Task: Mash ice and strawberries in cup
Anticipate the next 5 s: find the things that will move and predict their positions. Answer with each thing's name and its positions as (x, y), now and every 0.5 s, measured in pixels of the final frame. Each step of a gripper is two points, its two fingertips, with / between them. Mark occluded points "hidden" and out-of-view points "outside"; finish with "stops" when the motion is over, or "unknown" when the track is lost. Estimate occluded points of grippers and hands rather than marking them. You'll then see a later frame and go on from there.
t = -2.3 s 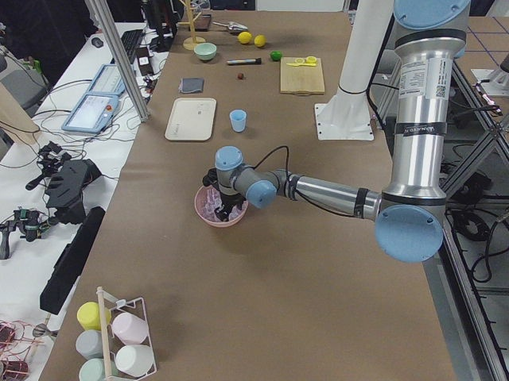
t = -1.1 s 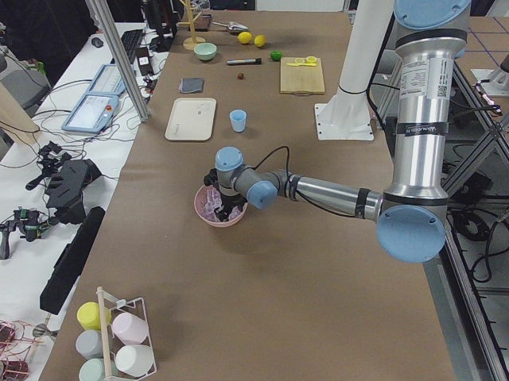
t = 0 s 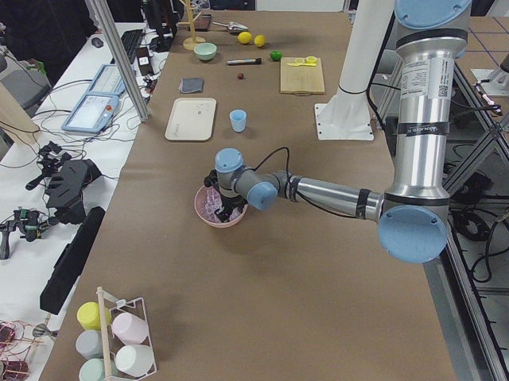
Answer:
clear ice cube: (220, 217) (215, 211) (211, 204) (210, 190) (217, 153) (225, 116) hidden hidden hidden hidden hidden
robot's left gripper: (228, 222)/(240, 213) (231, 220)/(237, 216) (228, 214)/(234, 210) (210, 192)/(215, 187) (203, 137)/(207, 131) (223, 112)/(225, 106) (236, 104)/(238, 98) (231, 110)/(233, 105) (233, 113)/(235, 108) (234, 115)/(236, 110) (231, 113)/(237, 98)

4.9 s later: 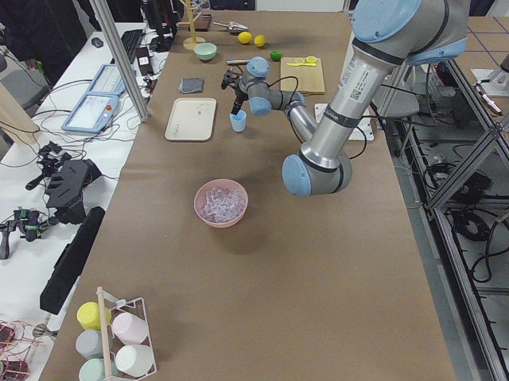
red strawberry: hidden hidden (240, 76) (240, 76) (240, 76) (240, 76) (240, 76) (240, 76) (240, 76) (238, 75) (229, 72)
robot's left gripper: (232, 114)/(239, 99) (217, 122)/(225, 106) (202, 144)/(212, 128) (195, 157)/(206, 139) (193, 158)/(205, 140) (193, 158)/(205, 140) stops
robot's right gripper: (246, 7)/(246, 2) (239, 12)/(238, 6) (229, 29)/(229, 23) (231, 55)/(230, 48) (239, 69)/(237, 61) (241, 75)/(239, 67) (242, 76)/(240, 68) (242, 77)/(241, 71) (242, 77)/(241, 72) (239, 76)/(238, 73) (228, 71)/(228, 68)

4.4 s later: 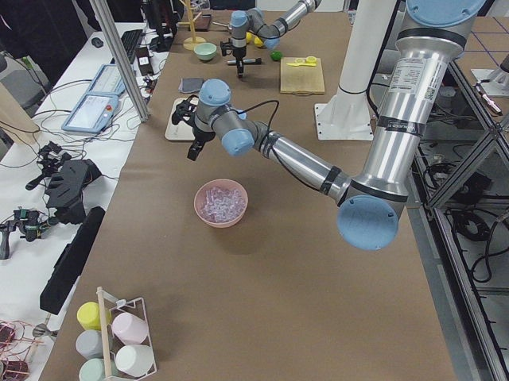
red strawberry: (240, 76) (231, 73) (224, 71) (232, 85) (239, 99) hidden hidden hidden hidden hidden hidden
robot's left gripper: (193, 159)/(205, 141) (192, 159)/(204, 141) (187, 177)/(197, 157) (188, 198)/(196, 176) (188, 203)/(196, 179) (191, 206)/(198, 183) (192, 209)/(199, 185) (193, 208)/(200, 184) (193, 208)/(200, 184) (193, 205)/(200, 182) (192, 202)/(201, 179)
robot's right gripper: (240, 77)/(240, 73) (231, 72)/(230, 69) (223, 73)/(222, 71) (233, 91)/(231, 88) (245, 105)/(242, 103) (243, 112)/(241, 109) (240, 116)/(238, 113) (240, 115)/(237, 112) (240, 115)/(236, 110) (236, 106)/(231, 99) (223, 77)/(223, 68)

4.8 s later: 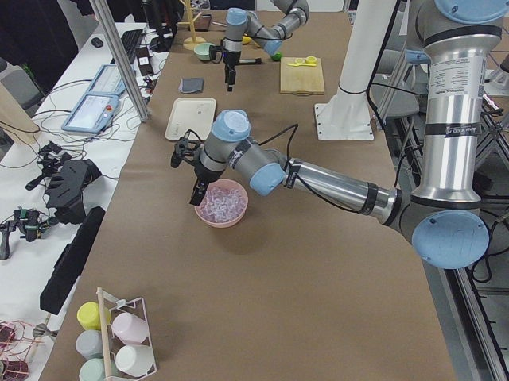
metal muddler with black tip: (244, 61) (244, 61) (244, 61) (244, 61) (244, 61) (244, 61) (244, 61) (243, 61) (242, 60) (238, 51) (233, 42)
robot's left gripper: (193, 203)/(201, 180) (192, 202)/(201, 179) (191, 201)/(202, 179) (191, 200)/(202, 178) (189, 198)/(201, 176) (188, 197)/(200, 176) (188, 196)/(200, 175) (188, 196)/(200, 175) (188, 196)/(200, 176) (188, 198)/(201, 177) (195, 212)/(205, 189)
robot's right gripper: (229, 89)/(226, 82) (220, 61)/(221, 52) (225, 48)/(226, 39) (225, 55)/(226, 46) (230, 61)/(230, 53) (233, 63)/(233, 55) (234, 64)/(234, 56) (235, 65)/(235, 58) (232, 63)/(232, 61) (223, 54)/(223, 52) (218, 45)/(218, 43)

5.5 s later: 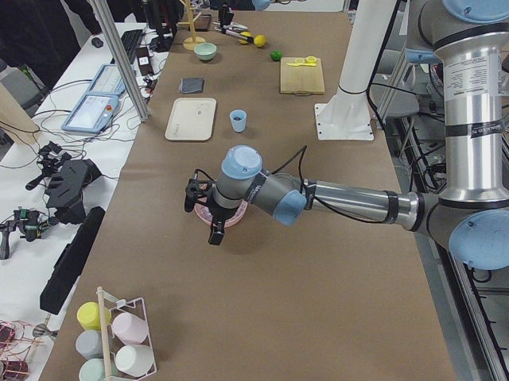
metal muddler with black tip: (234, 34) (233, 40) (234, 45) (240, 58) (241, 67) (234, 72) (231, 80) (233, 89) (233, 93) stops
robot's left gripper: (211, 241)/(214, 215) (236, 281)/(232, 252) (248, 299)/(239, 269) (251, 301)/(240, 270) (251, 304)/(240, 273) (252, 306)/(240, 275) (251, 310)/(240, 279) (246, 313)/(235, 282) (242, 314)/(231, 283) (239, 312)/(228, 281) (235, 311)/(225, 280)
robot's right gripper: (222, 33)/(220, 32) (223, 30)/(220, 29) (224, 44)/(221, 43) (235, 49)/(231, 49) (231, 51)/(228, 50) (226, 53)/(222, 51) (225, 72)/(222, 69) (227, 81)/(224, 78) (227, 84)/(223, 81) stops

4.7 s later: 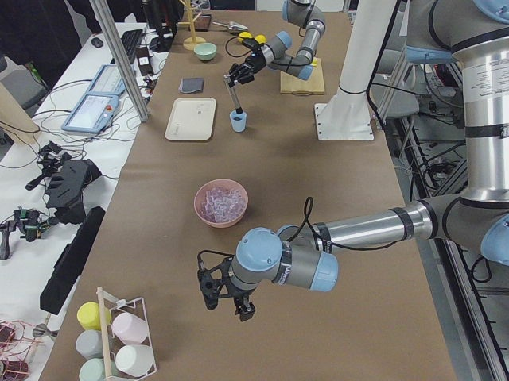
metal muddler with black tip: (234, 94) (234, 98) (234, 101) (235, 104) (233, 101) (231, 98) (228, 94) (228, 95) (230, 98) (232, 102) (235, 105)
robot's left gripper: (238, 312)/(227, 281) (234, 311)/(224, 280) (232, 311)/(222, 280) (229, 312)/(219, 280) stops
robot's right gripper: (227, 84)/(223, 82) (225, 86)/(222, 84) (226, 91)/(223, 88) (227, 95)/(224, 92) (226, 93)/(223, 91) (221, 84)/(218, 82) (219, 83)/(216, 80) (220, 86)/(217, 83) (222, 91)/(220, 88) stops

